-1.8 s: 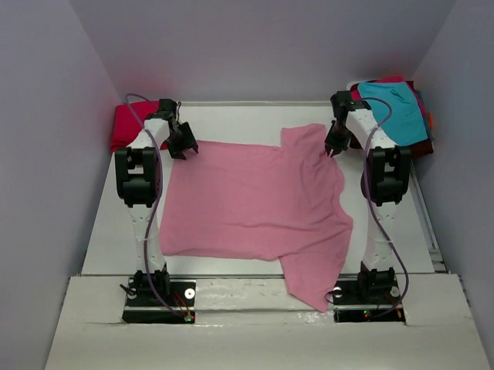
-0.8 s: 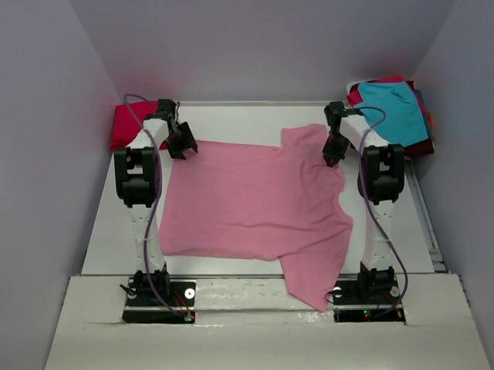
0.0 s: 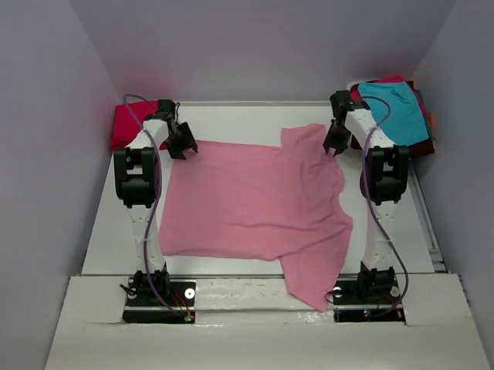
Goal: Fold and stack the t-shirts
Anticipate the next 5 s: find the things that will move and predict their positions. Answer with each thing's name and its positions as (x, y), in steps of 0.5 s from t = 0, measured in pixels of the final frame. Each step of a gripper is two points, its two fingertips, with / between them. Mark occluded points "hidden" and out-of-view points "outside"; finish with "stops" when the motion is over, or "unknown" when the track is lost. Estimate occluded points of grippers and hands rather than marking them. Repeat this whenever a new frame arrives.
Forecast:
pink t-shirt: (263, 205) (263, 205) (263, 204) (262, 198) (262, 185) stops
robot's left gripper: (184, 159)/(196, 152) (184, 159)/(196, 152) (185, 158)/(197, 153) (186, 153)/(198, 147) (189, 140)/(200, 133) (191, 137)/(203, 129) (190, 124)/(206, 117) (186, 141)/(202, 136) (189, 158)/(204, 152) stops
robot's right gripper: (329, 153)/(335, 155) (318, 149)/(326, 152) (314, 151)/(318, 153) (313, 145)/(316, 146) (316, 132)/(321, 135) (316, 126)/(329, 133) (317, 131)/(332, 140) (307, 209)/(318, 214) (307, 258)/(320, 262) (305, 273)/(320, 277) (310, 279)/(324, 284)

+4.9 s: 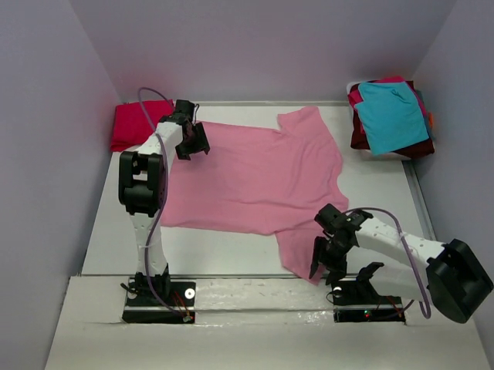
robot's right gripper: (310, 278)/(325, 284) (310, 277)/(318, 281) (314, 279)/(314, 279) (321, 276)/(321, 276) (328, 269)/(328, 269) (331, 267)/(331, 267) (330, 260)/(331, 260) (314, 257)/(319, 259) (291, 242)/(301, 243) (290, 260)/(301, 258) (290, 261)/(299, 257)

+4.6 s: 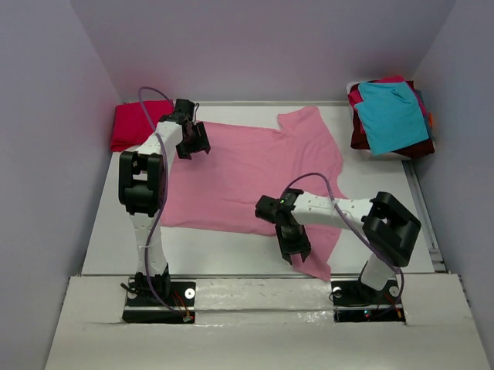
robot's right gripper: (293, 262)/(303, 260) (291, 259)/(299, 255) (295, 257)/(299, 256) (290, 260)/(295, 258) (294, 261)/(294, 260) (291, 256)/(291, 256) (299, 249)/(299, 249) (301, 253)/(303, 253) (302, 248)/(306, 248) (313, 255)/(319, 255) (311, 253)/(317, 253)

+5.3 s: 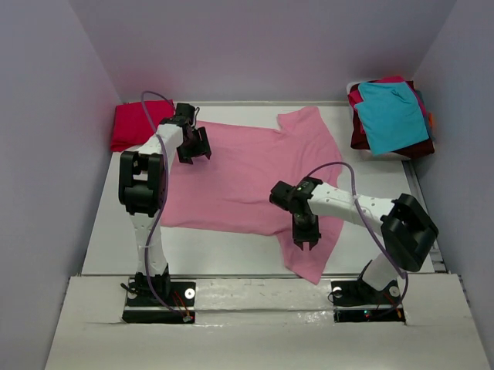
robot's left gripper: (193, 163)/(209, 158) (223, 174)/(240, 173) (227, 192)/(245, 192) (230, 193)/(246, 193) (223, 184)/(239, 182) (223, 184)/(239, 182) (227, 192)/(244, 192) (233, 234)/(250, 235) (251, 251)/(264, 250) (236, 241)/(250, 237) (224, 239)/(240, 236)
robot's right gripper: (305, 248)/(310, 248) (313, 272)/(319, 271) (304, 276)/(310, 276) (304, 277)/(309, 277) (306, 278)/(312, 279) (321, 285)/(327, 286) (305, 263)/(310, 263) (299, 261)/(304, 261) (294, 253)/(298, 253) (279, 258)/(286, 256) (282, 261)/(290, 259)

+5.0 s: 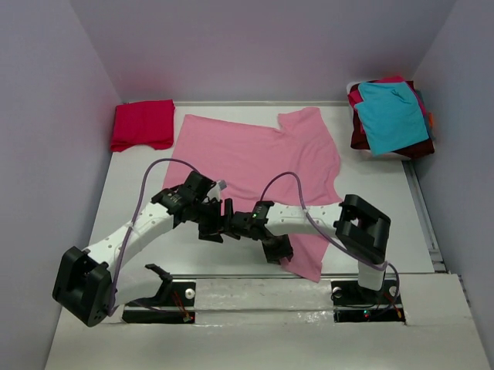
robot's left gripper: (224, 239)/(240, 236) (217, 241)/(234, 238) (224, 219)/(240, 215) (227, 219)/(242, 215) (225, 226)/(241, 223) (225, 226)/(241, 223) (225, 226)/(240, 224) (225, 227)/(241, 224) (213, 220)/(229, 215) (194, 209)/(210, 203) (194, 210)/(211, 204)
robot's right gripper: (282, 261)/(290, 259) (281, 262)/(286, 261) (300, 272)/(300, 272) (289, 261)/(289, 261) (294, 251)/(294, 251) (305, 239)/(305, 239) (306, 246)/(309, 245) (300, 236)/(308, 235) (293, 244)/(300, 243) (287, 249)/(294, 248) (289, 250)/(295, 248)

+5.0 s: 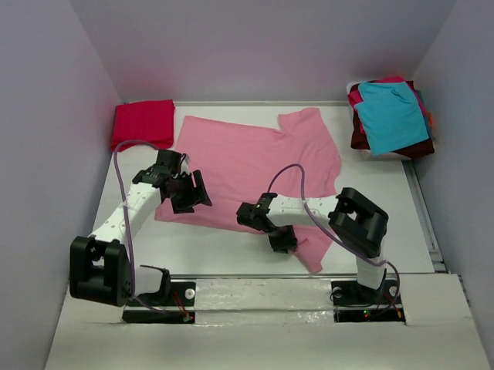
pink t-shirt: (259, 180) (259, 180) (259, 180) (259, 180) (258, 182) (257, 187) stops
robot's left gripper: (194, 210)/(211, 204) (195, 213)/(211, 207) (195, 214)/(211, 208) (195, 214)/(211, 208) (194, 214)/(211, 208) (194, 216)/(211, 210) (194, 216)/(211, 210) (194, 207)/(211, 201) (204, 161)/(220, 155) (201, 138)/(216, 132) (195, 138)/(210, 133)
robot's right gripper: (289, 250)/(295, 248) (289, 245)/(293, 244) (291, 244)/(291, 244) (287, 246)/(287, 246) (274, 258)/(274, 258) (262, 262)/(262, 262) (244, 265)/(260, 259) (261, 227)/(277, 227) (276, 194)/(290, 198) (292, 174)/(304, 180) (306, 154)/(316, 161)

